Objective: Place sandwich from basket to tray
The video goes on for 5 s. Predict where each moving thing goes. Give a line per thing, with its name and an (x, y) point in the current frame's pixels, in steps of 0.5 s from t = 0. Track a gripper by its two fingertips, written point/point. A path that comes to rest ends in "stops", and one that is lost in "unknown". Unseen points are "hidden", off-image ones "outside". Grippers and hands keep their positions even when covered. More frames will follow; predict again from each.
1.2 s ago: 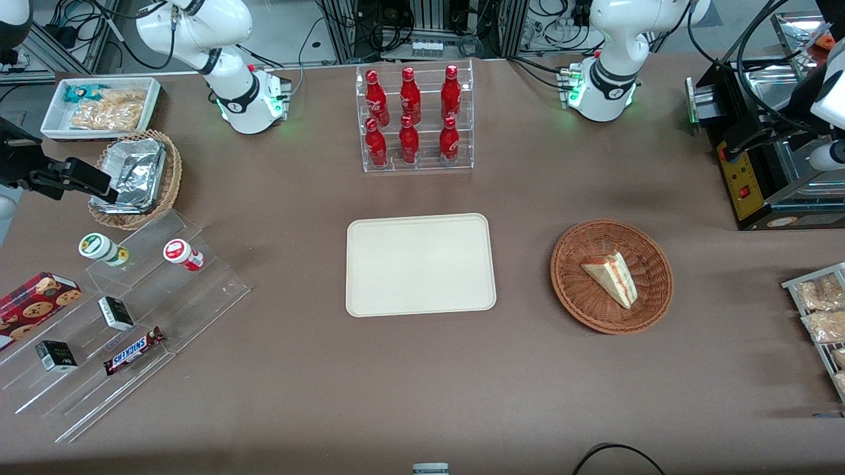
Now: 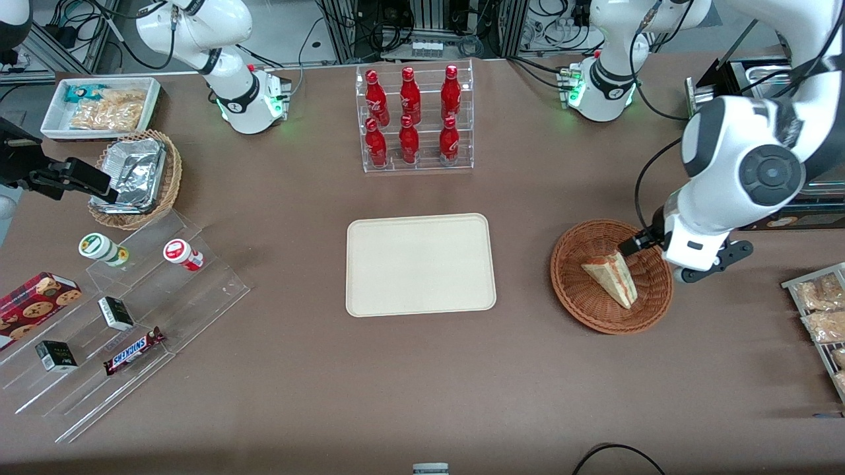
triangular sandwich: (613, 278) (613, 278) (613, 278) (613, 278) (612, 274) (597, 253) (496, 256) (431, 255) (416, 253) stops
gripper: (629, 247)/(667, 229) (605, 266)/(634, 244) (599, 274)/(628, 254) (598, 278)/(624, 259) (609, 269)/(617, 263) (600, 237)/(605, 233) (483, 234)/(489, 232) (417, 233)/(422, 233) (416, 239)/(421, 239) (418, 241)/(425, 241) (403, 243)/(432, 244)

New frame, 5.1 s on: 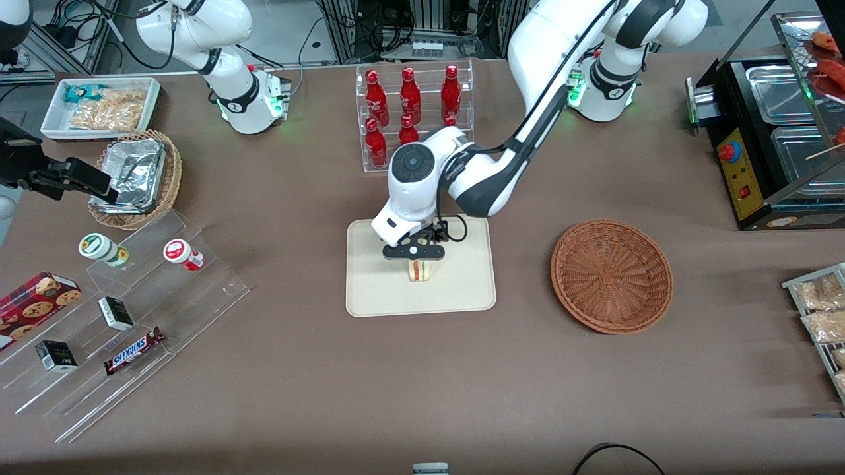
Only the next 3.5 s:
gripper: (398, 245)/(433, 245) (442, 245)/(484, 237) (549, 244)/(592, 224) (649, 246)/(695, 229) (687, 237)/(736, 224) (719, 210)/(773, 202) (717, 205)/(771, 199) (713, 186)/(767, 180)

